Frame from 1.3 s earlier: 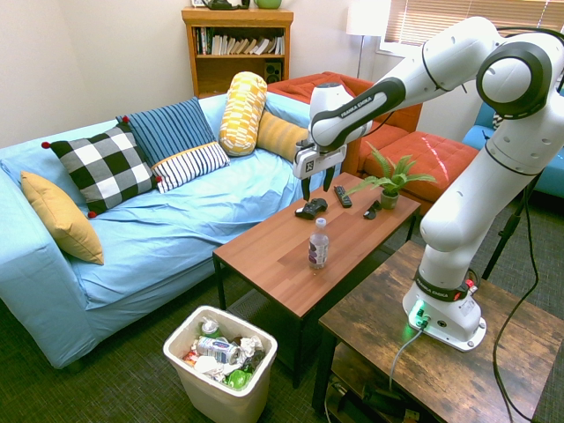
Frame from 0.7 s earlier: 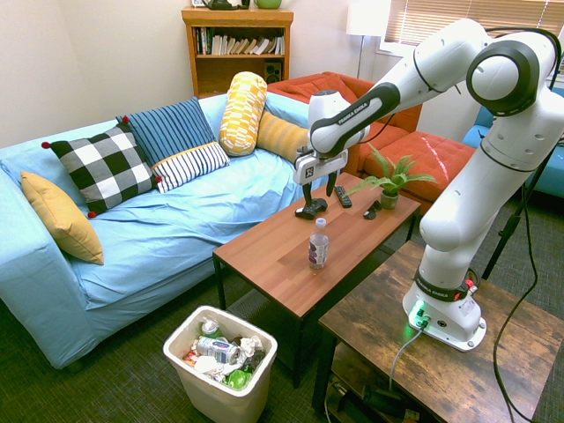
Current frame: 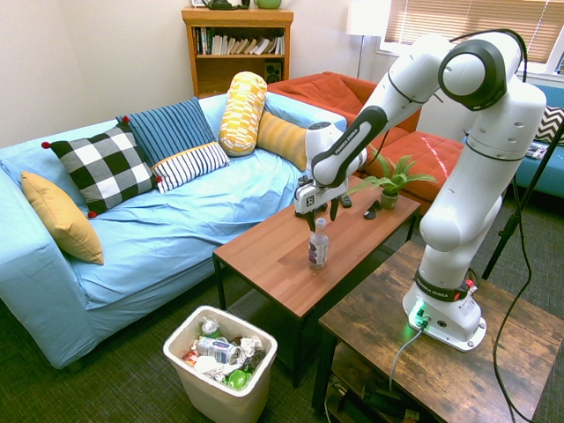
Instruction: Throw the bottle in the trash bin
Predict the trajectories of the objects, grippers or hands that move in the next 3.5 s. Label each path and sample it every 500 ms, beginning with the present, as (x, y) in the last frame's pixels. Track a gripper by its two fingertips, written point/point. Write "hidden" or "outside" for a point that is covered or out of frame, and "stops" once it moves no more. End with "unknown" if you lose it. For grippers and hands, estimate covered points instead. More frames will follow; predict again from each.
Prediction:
clear plastic bottle with purple label: (319, 245) (319, 245) (319, 245) (318, 244) (300, 234) (260, 259) (234, 279) (231, 288)
robot gripper: (313, 232)/(332, 221) (313, 235)/(332, 225) (316, 234)/(330, 226) (317, 232)/(325, 228) (301, 224)/(311, 219) (261, 249)/(270, 243) (234, 270)/(242, 262) (229, 280)/(238, 271)

